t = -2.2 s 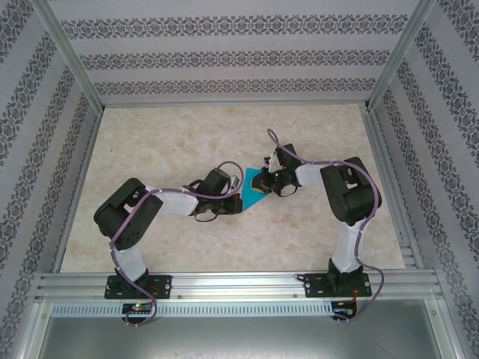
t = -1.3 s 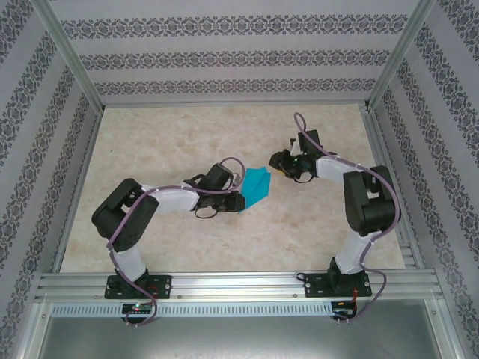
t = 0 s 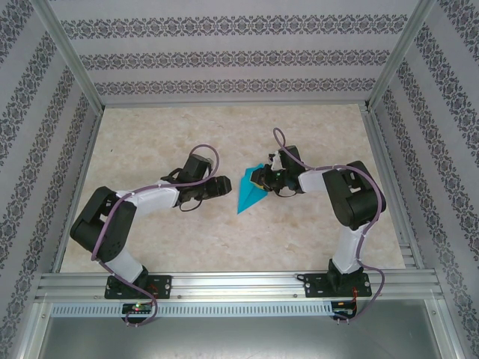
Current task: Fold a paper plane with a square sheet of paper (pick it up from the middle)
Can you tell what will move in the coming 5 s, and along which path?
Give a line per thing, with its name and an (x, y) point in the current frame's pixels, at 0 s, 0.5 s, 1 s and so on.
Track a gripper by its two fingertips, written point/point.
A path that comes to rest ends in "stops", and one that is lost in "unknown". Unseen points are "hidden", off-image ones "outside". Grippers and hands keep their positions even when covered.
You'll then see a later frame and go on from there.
folded blue paper: (251, 186) (246, 176) (234, 162) (237, 165) (221, 162) (213, 174) (212, 182) (212, 185) (218, 185) (233, 185) (241, 187)
robot's left gripper: (212, 192)/(228, 187) (211, 187)/(228, 178) (228, 177)/(237, 168) (232, 171)/(233, 170) (219, 168)/(221, 168) (203, 176)/(206, 177) (206, 179)/(226, 181) (160, 190)/(183, 180) (160, 191)/(182, 179) (165, 189)/(186, 177) (172, 188)/(192, 177)
robot's right gripper: (249, 180)/(252, 183) (245, 169)/(245, 169) (236, 156)/(236, 158) (236, 159)/(236, 161) (260, 155)/(269, 164) (279, 164)/(294, 173) (277, 171)/(291, 179) (206, 189)/(215, 190) (205, 200)/(214, 200) (236, 203)/(244, 201) (229, 184)/(238, 183)

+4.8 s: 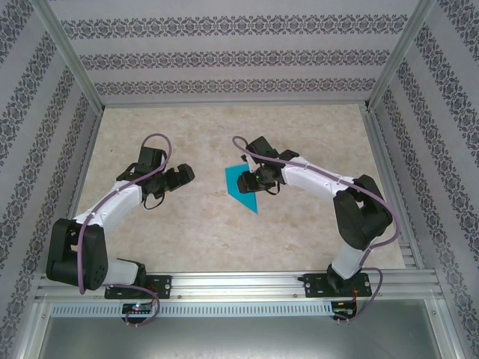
robot's left gripper: (169, 188)/(190, 176) (173, 189)/(193, 177) (175, 189)/(195, 177) (192, 195)/(208, 183) (212, 201)/(225, 191) (225, 204)/(234, 195) (230, 201)/(238, 193) (234, 196)/(239, 191) (238, 192)/(238, 191) stops
robot's right gripper: (241, 189)/(251, 188) (224, 186)/(233, 186) (226, 199)/(235, 198) (239, 191)/(246, 192) (243, 191)/(249, 193) (244, 189)/(249, 192) (244, 188)/(249, 192) (243, 188)/(249, 192) (247, 184)/(259, 184) (243, 201)/(254, 193) (239, 201)/(249, 192)

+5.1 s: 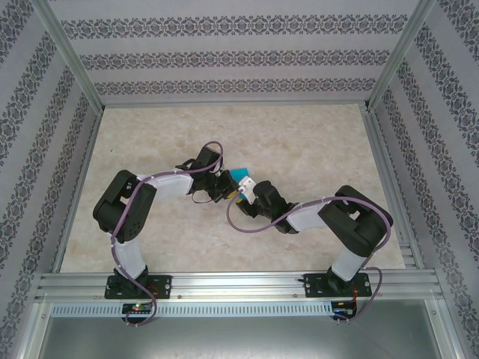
robot's left gripper: (237, 193)/(238, 192) (234, 192)/(239, 187) (215, 182)/(222, 173) (224, 184)/(230, 178) (230, 186)/(235, 182) (232, 187)/(236, 184) (236, 185)/(239, 183) (239, 185)/(242, 182) stops
robot's right gripper: (239, 200)/(247, 191) (242, 196)/(244, 194) (243, 191)/(243, 191) (241, 190)/(241, 190) (242, 189)/(242, 189) (243, 190)/(243, 190) (245, 189)/(245, 189) stops

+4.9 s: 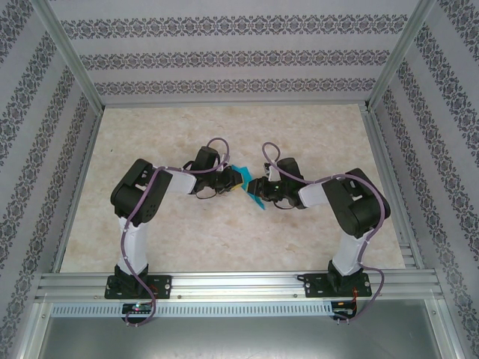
robot's right gripper: (246, 189)/(250, 191) (251, 186)/(257, 188) (248, 196)/(255, 196) (250, 195)/(253, 195) (251, 194)/(252, 194) (250, 194)/(250, 194) (250, 193)/(250, 194) (250, 194)/(250, 194) (249, 193)/(250, 194) (248, 193)/(251, 194) (251, 197)/(252, 198)

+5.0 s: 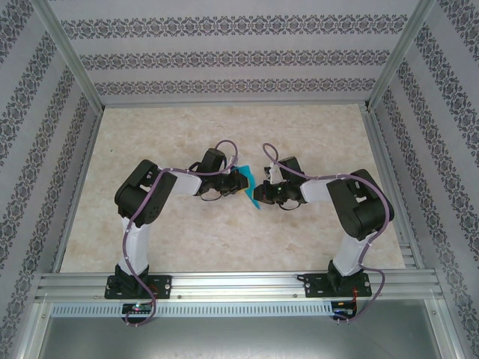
robot's right gripper: (251, 198)/(252, 198) (251, 198)/(252, 199) (250, 198)/(253, 199) (252, 201)/(253, 201) (252, 204)/(252, 204) (252, 204)/(252, 204) (252, 204)/(253, 205) (253, 201)/(256, 202) (250, 207)/(250, 207) stops

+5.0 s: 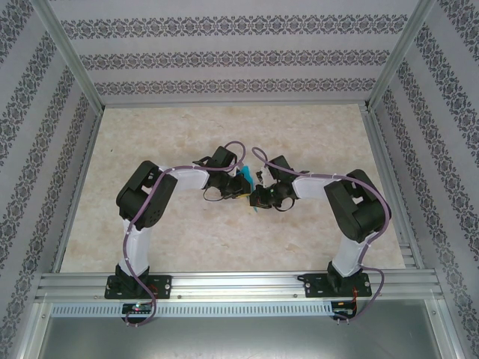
robot's left gripper: (247, 194)/(249, 193) (247, 195)/(249, 194) (247, 195)/(250, 194) (248, 186)/(251, 184) (245, 180)/(248, 179) (242, 181)/(245, 180) (239, 180)/(242, 179) (237, 180)/(240, 179) (232, 176)/(235, 175) (219, 164)/(222, 163) (225, 169)/(227, 168)
robot's right gripper: (250, 205)/(250, 206) (257, 214)/(258, 214) (250, 202)/(250, 202) stops

